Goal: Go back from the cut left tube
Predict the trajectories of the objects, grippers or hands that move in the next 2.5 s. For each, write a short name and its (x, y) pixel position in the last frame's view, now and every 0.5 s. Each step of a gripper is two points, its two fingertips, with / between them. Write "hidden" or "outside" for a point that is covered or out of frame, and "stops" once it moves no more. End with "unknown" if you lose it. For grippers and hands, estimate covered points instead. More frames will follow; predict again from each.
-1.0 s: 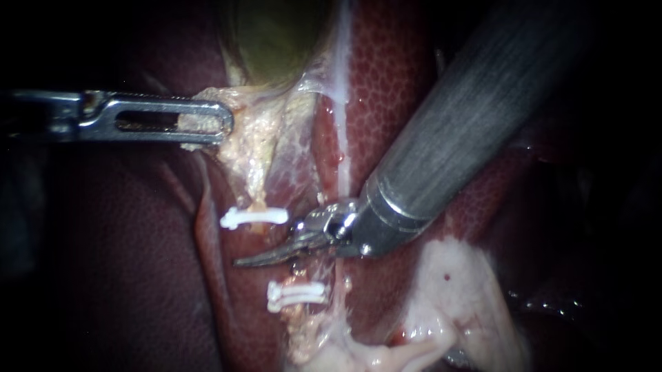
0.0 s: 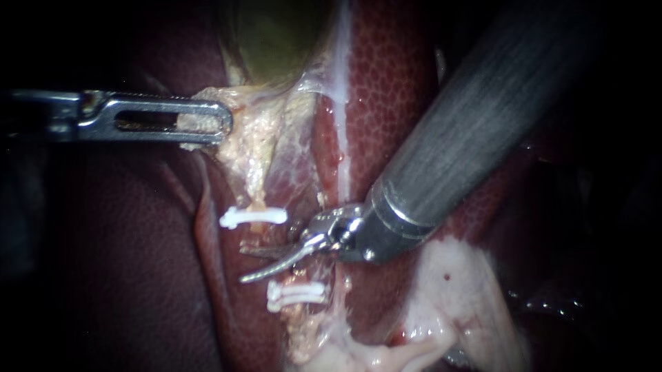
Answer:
cut duct with one white clip: (246, 155) (246, 155) (246, 155) (247, 155) (272, 165) (286, 170)
left gripper: (233, 121)/(228, 115) (232, 121)/(227, 115) (232, 121)/(227, 115) (234, 122)/(229, 116) (262, 136)/(255, 130) (283, 142)/(277, 135)
right gripper: (241, 251)/(240, 280) (298, 229)/(305, 269) (355, 208)/(369, 258) (392, 184)/(405, 238) stops

